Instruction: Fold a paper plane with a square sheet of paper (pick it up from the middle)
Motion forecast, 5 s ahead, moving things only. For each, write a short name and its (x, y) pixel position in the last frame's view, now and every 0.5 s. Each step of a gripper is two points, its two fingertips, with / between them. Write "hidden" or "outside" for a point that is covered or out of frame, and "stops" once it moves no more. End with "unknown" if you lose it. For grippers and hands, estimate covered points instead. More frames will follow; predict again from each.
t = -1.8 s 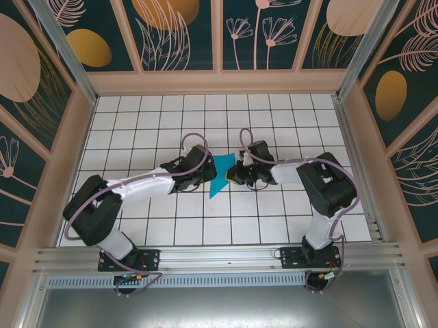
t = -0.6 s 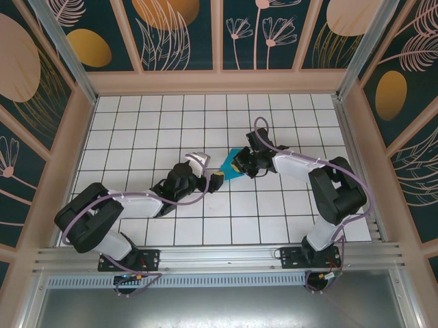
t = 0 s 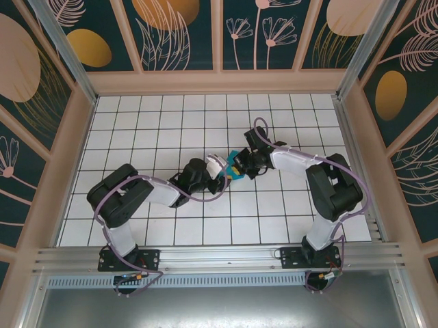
robot's left gripper: (222, 169)/(230, 177) (225, 171)/(229, 177) (228, 175)/(230, 177) (230, 177)/(231, 178) (230, 177)/(232, 177) (229, 177)/(232, 177) (233, 179)/(235, 179) (234, 180)/(235, 180) (233, 180)/(234, 179) (232, 179)/(233, 179) (225, 178)/(231, 176)
robot's right gripper: (234, 170)/(234, 170) (234, 171)/(234, 171) (233, 168)/(238, 174) (246, 158)/(255, 165) (244, 167)/(251, 172) (236, 169)/(243, 174) stops

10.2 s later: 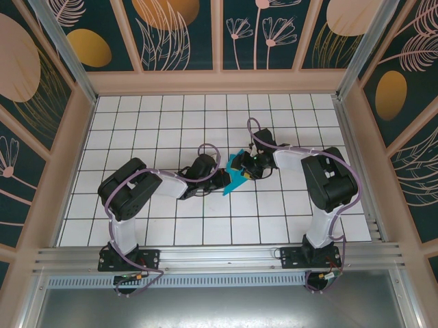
blue folded paper: (236, 171) (235, 170) (237, 171) (236, 171) (236, 170) (236, 170) (236, 170) (242, 171) (244, 172) stops
robot's left gripper: (229, 180)/(230, 179) (230, 180)/(230, 180) (228, 174)/(230, 174) (226, 178)/(230, 177) (227, 178)/(231, 178) (223, 177)/(229, 177) (228, 179)/(232, 178) (232, 177)/(232, 177) (235, 177)/(235, 177) (237, 174)/(240, 175) (237, 176)/(242, 178)
robot's right gripper: (233, 171)/(243, 177) (236, 172)/(243, 177) (237, 173)/(244, 177) (237, 172)/(244, 177) (237, 172)/(244, 177) (237, 172)/(244, 177) (236, 171)/(243, 176) (243, 169)/(251, 173) stops

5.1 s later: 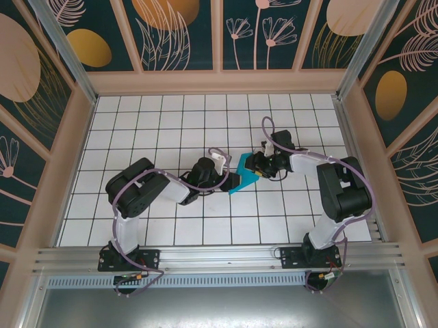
blue folded paper: (246, 172) (235, 167) (223, 169) (229, 176) (233, 177) (237, 178) stops
robot's left gripper: (236, 176)/(241, 178) (222, 166)/(223, 167) (212, 175)/(213, 175) (224, 183)/(224, 183) (228, 183)/(229, 183) (231, 184)/(231, 184) (231, 182)/(231, 182) (232, 182)/(233, 182) (229, 181)/(234, 179) (230, 176)/(232, 176) (230, 180)/(232, 180)
robot's right gripper: (245, 167)/(253, 171) (246, 157)/(253, 162) (234, 161)/(242, 164) (230, 165)/(238, 168) (233, 167)/(241, 170) (234, 168)/(242, 172) (235, 171)/(243, 175) stops

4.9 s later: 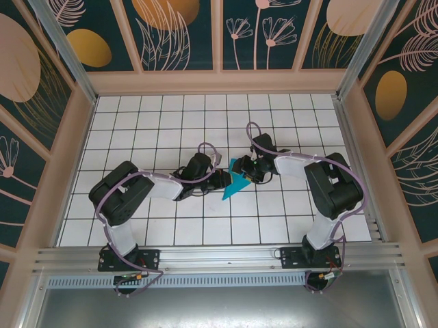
robot's right gripper: (235, 172)/(245, 177) (237, 173)/(245, 178) (239, 175)/(245, 179) (240, 176)/(245, 179) (241, 177)/(245, 179) (241, 175)/(245, 177) (239, 162)/(240, 162) (233, 173)/(234, 173) stops

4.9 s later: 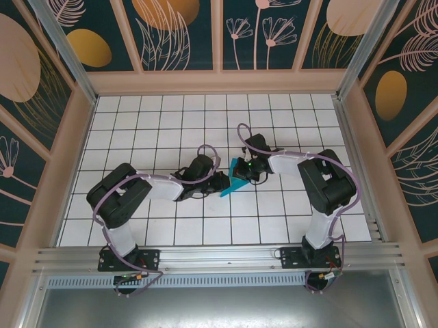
robot's right gripper: (234, 176)/(235, 176) (234, 176)/(235, 176) (238, 173)/(239, 173) (246, 162)/(246, 162) (233, 181)/(233, 181) (247, 167)/(247, 167) (242, 162)/(243, 162) (238, 170)/(238, 170) (253, 153)/(254, 153) (233, 174)/(234, 174) (233, 178)/(233, 178)

